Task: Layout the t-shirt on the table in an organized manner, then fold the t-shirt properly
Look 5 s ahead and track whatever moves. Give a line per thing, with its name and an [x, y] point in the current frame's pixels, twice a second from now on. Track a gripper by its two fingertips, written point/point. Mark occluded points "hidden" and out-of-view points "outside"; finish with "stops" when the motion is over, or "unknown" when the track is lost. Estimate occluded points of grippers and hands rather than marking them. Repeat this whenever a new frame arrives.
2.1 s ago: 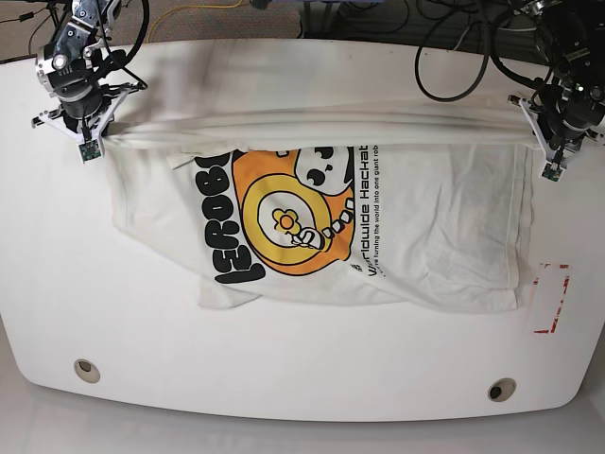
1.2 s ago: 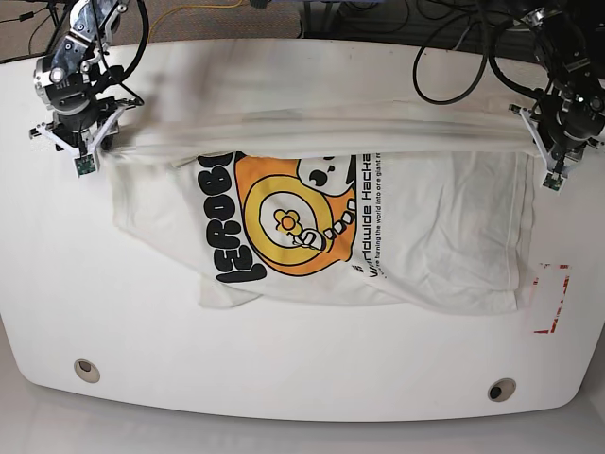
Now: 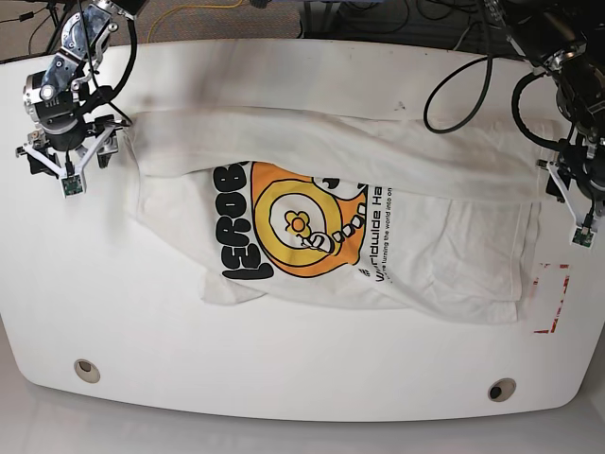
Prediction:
white printed t-shirt: [340, 207] [340, 207] [340, 207] [340, 207] [340, 207] [340, 208] [340, 208] [339, 197] [336, 177] [339, 154] [340, 155]
robot's left gripper: [592, 214]/[562, 203] [590, 210]/[560, 204] [525, 193]/[502, 185] [547, 182]/[518, 174] [574, 174]/[544, 169] [571, 159]/[542, 155] [560, 149]/[533, 146] [534, 150]/[526, 149] [537, 124]/[530, 123] [547, 94]/[539, 92] [565, 114]/[544, 109]
robot's right gripper: [99, 169]/[61, 176] [105, 178]/[67, 184] [135, 192]/[96, 197] [150, 154]/[112, 157] [168, 140]/[133, 140] [170, 144]/[136, 143] [169, 144]/[135, 143] [151, 144]/[136, 144] [135, 114]/[130, 114] [135, 94]/[129, 95] [140, 110]/[95, 115]

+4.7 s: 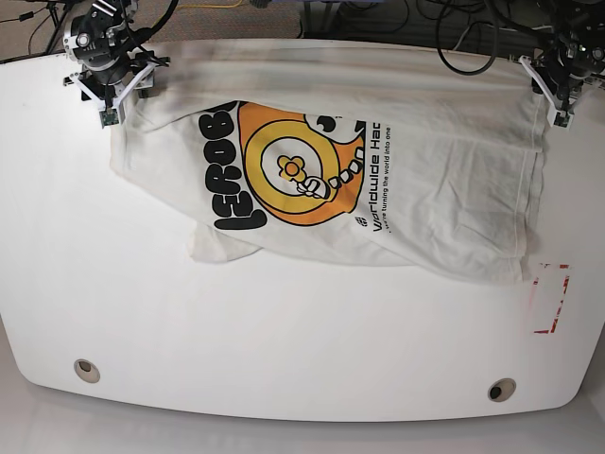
white printed t-shirt: [339, 152] [340, 156] [340, 156] [340, 156] [340, 156] [340, 156] [339, 158] [334, 164] [329, 172] stops
robot's left gripper: [548, 98]/[540, 96] [571, 128]/[545, 121] [574, 139]/[549, 134] [576, 144]/[551, 139] [576, 145]/[551, 139] [577, 145]/[552, 139] [577, 145]/[551, 139] [576, 145]/[551, 139] [576, 145]/[551, 139] [571, 145]/[546, 139] [568, 144]/[543, 138]
robot's right gripper: [140, 97]/[115, 100] [136, 119]/[91, 124] [163, 207]/[116, 214] [199, 251]/[157, 256] [226, 254]/[187, 257] [220, 251]/[210, 251] [216, 271]/[212, 272] [214, 314]/[210, 316] [223, 350]/[220, 353] [241, 359]/[218, 379] [228, 333]/[190, 366]

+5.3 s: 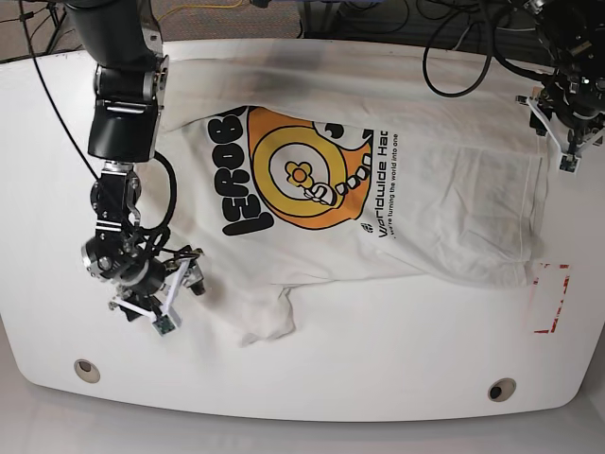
white printed t-shirt: [328, 175] [328, 175] [327, 175] [321, 175] [317, 175] stops
robot's left gripper: [566, 145]/[541, 138] [558, 149]/[533, 141] [556, 149]/[531, 141] [556, 149]/[531, 141] [556, 149]/[531, 141] [557, 151]/[532, 143] [600, 210]/[574, 211] [602, 243]/[578, 245] [597, 237]/[573, 238] [599, 246]/[575, 248] [570, 267]/[549, 270]
robot's right gripper: [201, 297]/[168, 314] [188, 277]/[157, 286] [188, 253]/[160, 257] [170, 258]/[164, 259] [148, 275]/[132, 277] [153, 282]/[124, 289] [176, 300]/[146, 306] [168, 285]/[140, 287] [176, 274]/[150, 274] [181, 272]/[160, 271] [174, 269]/[170, 269]

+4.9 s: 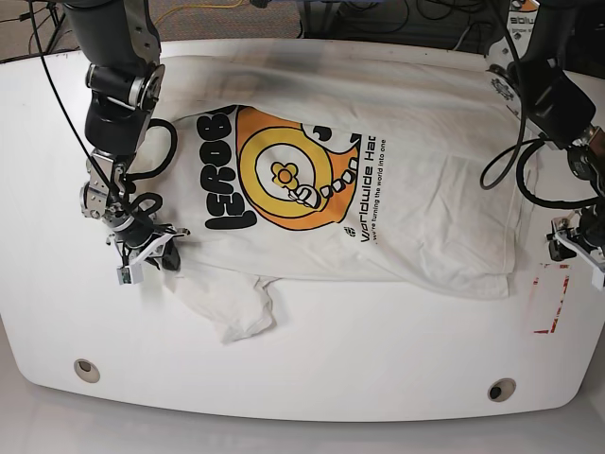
robot's left gripper: [576, 260]/[555, 264] [548, 273]/[529, 280] [541, 279]/[518, 291] [517, 276]/[493, 286] [508, 277]/[492, 284] [500, 277]/[497, 278] [517, 286]/[515, 286] [529, 281]/[527, 281] [533, 273]/[527, 274] [538, 273]/[522, 274] [539, 280]/[515, 289]
robot's right gripper: [174, 269]/[169, 269] [174, 269]/[170, 269] [174, 269]/[170, 269] [174, 269]/[170, 269] [174, 269]/[170, 269] [174, 269]/[170, 269] [169, 269]/[164, 270] [154, 293]/[149, 294] [151, 286]/[146, 287] stops

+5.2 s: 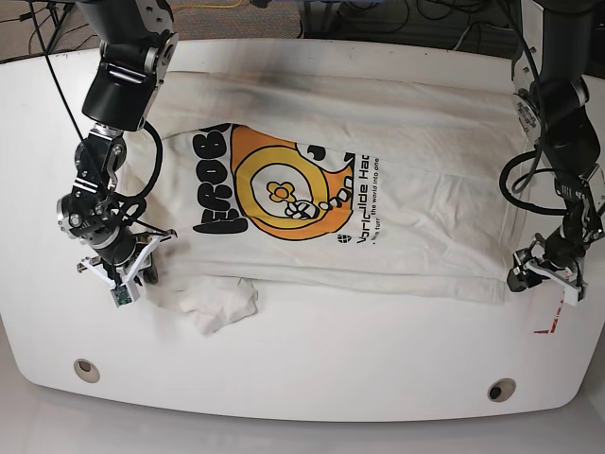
white printed t-shirt: [317, 187] [317, 187] [317, 187] [315, 187] [316, 187] [316, 194] [319, 192] [323, 175] [323, 159] [323, 153] [323, 151]
robot's left gripper: [538, 284]/[515, 293] [523, 273]/[500, 282] [524, 275]/[501, 286] [486, 284]/[478, 287] [488, 285]/[486, 286] [494, 298]/[492, 298] [520, 286]/[518, 286] [530, 248]/[528, 248] [526, 213]/[524, 212] [524, 205]/[522, 205] [539, 190]/[514, 185]
robot's right gripper: [151, 284]/[146, 285] [152, 284]/[147, 285] [152, 279]/[147, 281] [153, 275]/[147, 276] [153, 275]/[148, 277] [147, 294]/[141, 296] [140, 285]/[134, 287] [149, 239]/[143, 242] [147, 199]/[141, 201] [142, 182]/[137, 184] [162, 162]/[124, 175]

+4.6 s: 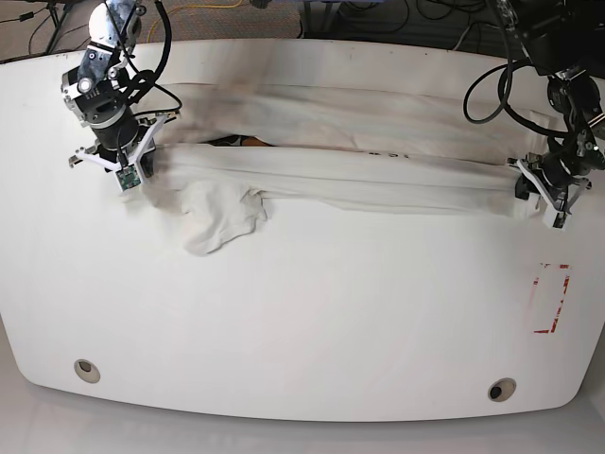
robot's left gripper: [525, 202]/[522, 201] [539, 189]/[513, 183] [564, 221]/[536, 214] [547, 224]/[518, 215] [550, 212]/[522, 204] [551, 208]/[523, 199] [550, 208]/[523, 199] [555, 203]/[527, 194] stops
robot's right gripper: [145, 178]/[138, 181] [164, 161]/[121, 176] [150, 195]/[107, 202] [187, 243]/[147, 247] [207, 237]/[171, 240] [216, 236]/[184, 238] [216, 233]/[214, 233] [196, 237]/[194, 238] [200, 194]/[198, 195] [214, 166]/[212, 167] [254, 136]/[252, 138]

